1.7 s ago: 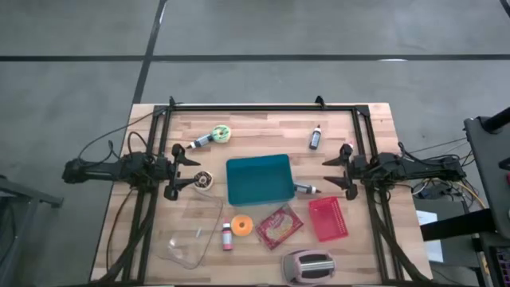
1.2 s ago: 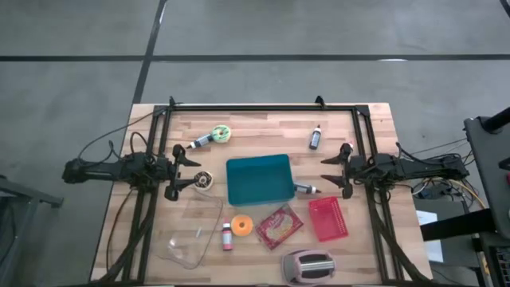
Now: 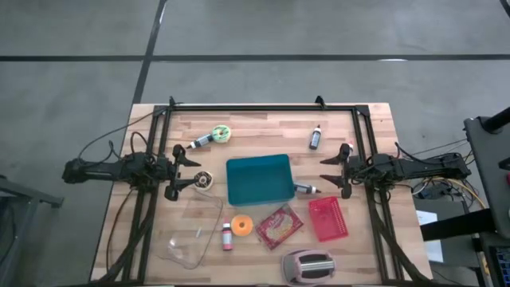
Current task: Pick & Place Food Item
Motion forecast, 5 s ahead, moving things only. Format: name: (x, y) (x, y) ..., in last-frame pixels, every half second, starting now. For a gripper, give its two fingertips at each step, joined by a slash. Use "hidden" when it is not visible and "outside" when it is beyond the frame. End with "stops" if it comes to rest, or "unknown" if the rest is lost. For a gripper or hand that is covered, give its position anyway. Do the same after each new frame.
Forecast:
robot's left gripper: (201, 166)/(199, 180) (201, 166)/(199, 181) (201, 165)/(200, 180) (202, 165)/(200, 180) (201, 165)/(200, 180) (202, 166)/(200, 180) (202, 166)/(200, 181) (203, 168)/(201, 182) (207, 164)/(208, 177) (205, 149)/(210, 162) (199, 140)/(205, 152)

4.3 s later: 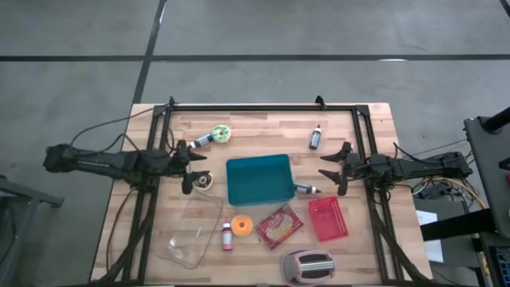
black and white squeeze bottle: (202, 141) hidden hidden hidden (202, 141) (202, 142) (202, 143) (199, 140) (201, 129) (209, 128) (218, 130)
robot's left gripper: (207, 157)/(210, 170) (202, 143)/(207, 156) (198, 137)/(204, 149) (199, 137)/(205, 147) (200, 137)/(206, 147) (199, 139)/(204, 149) (200, 141)/(203, 146) (196, 139)/(198, 142) (202, 126)/(204, 129) (229, 123)/(230, 126) (236, 127)/(236, 131)
robot's right gripper: (318, 170)/(320, 159) (316, 172)/(318, 161) (316, 172)/(318, 161) (316, 173)/(317, 162) (316, 173)/(317, 162) (316, 173)/(317, 162) (316, 173)/(317, 162) (316, 173)/(317, 162) (316, 172)/(317, 161) (317, 168)/(319, 156) (319, 162)/(321, 149)

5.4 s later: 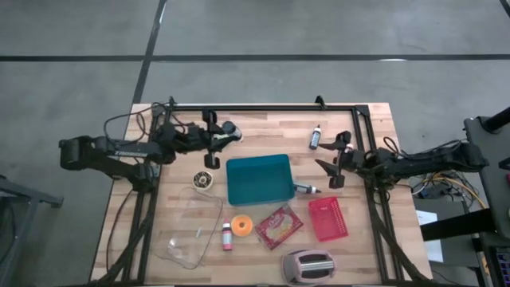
black and white squeeze bottle: (226, 132) (239, 140) (252, 148) (261, 154) (250, 158) (242, 166) (252, 166) (257, 166) (262, 166) stops
robot's left gripper: (237, 131)/(238, 136) (261, 138)/(261, 143) (261, 147)/(261, 151) (261, 155)/(261, 159) (254, 158)/(253, 163) (240, 164)/(240, 169) (263, 165)/(263, 169) stops
robot's right gripper: (313, 157)/(316, 144) (287, 154)/(288, 141) (286, 152)/(286, 138) (276, 156)/(275, 143) (274, 163)/(272, 150) (268, 173)/(265, 159) (266, 167)/(264, 154) (271, 168)/(269, 155) (265, 171)/(264, 158) stops

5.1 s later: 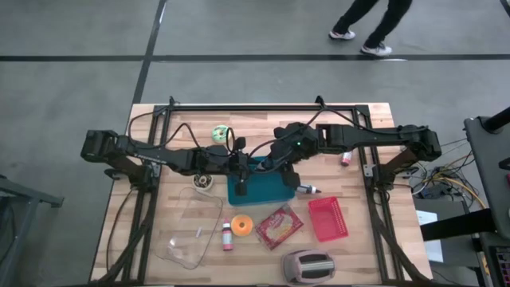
black and white squeeze bottle: (264, 165) (263, 166) (261, 167) (259, 167) (257, 167) (259, 169) (256, 166) (257, 161) (259, 155) (261, 153) (265, 155)
robot's left gripper: (265, 165)/(265, 169) (264, 165)/(264, 169) (263, 165)/(264, 170) (261, 166)/(261, 171) (259, 166)/(259, 171) (260, 161)/(260, 177) (248, 160)/(245, 180) (219, 144)/(221, 165) (224, 144)/(225, 165) (249, 143)/(251, 166) (256, 143)/(258, 167)
robot's right gripper: (266, 169)/(265, 162) (262, 172)/(261, 166) (261, 172)/(260, 165) (260, 171)/(259, 165) (259, 172)/(258, 165) (260, 173)/(259, 167) (260, 168)/(259, 162) (252, 153)/(252, 146) (269, 154)/(269, 146) (273, 155)/(272, 147) (276, 157)/(275, 148)

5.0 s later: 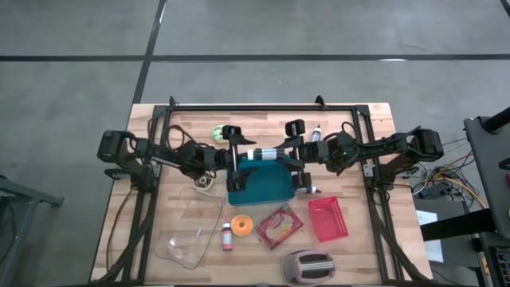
black and white squeeze bottle: (265, 155) (265, 155) (265, 157) (265, 157) (267, 157) (268, 156) (260, 152) (252, 148) (248, 157) (248, 166) (250, 171)
robot's left gripper: (256, 143)/(258, 167) (257, 145)/(259, 168) (257, 153)/(257, 162) (257, 153)/(258, 162) (257, 153)/(258, 162) (262, 153)/(262, 161) (260, 143)/(261, 151) (250, 140)/(251, 147) (250, 153)/(250, 159) (251, 163)/(251, 169) (254, 167)/(254, 173)
robot's right gripper: (276, 157)/(275, 148) (277, 157)/(276, 149) (277, 158)/(276, 150) (278, 160)/(276, 151) (276, 160)/(275, 152) (270, 168)/(266, 147) (274, 166)/(272, 149) (289, 157)/(289, 142) (295, 156)/(297, 142) stops

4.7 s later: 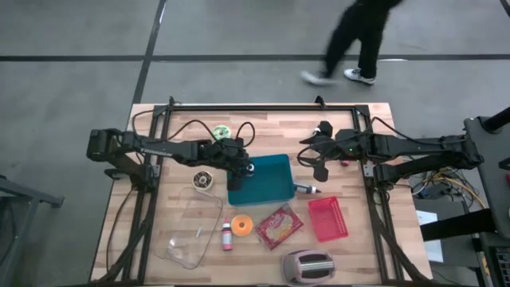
robot's left gripper: (254, 166)/(254, 171) (255, 167)/(255, 173) (253, 168)/(253, 173) (252, 168)/(252, 174) (252, 169)/(252, 174) (253, 169)/(252, 179) (254, 166)/(253, 176) (240, 144)/(240, 156) (231, 143)/(233, 154) stops

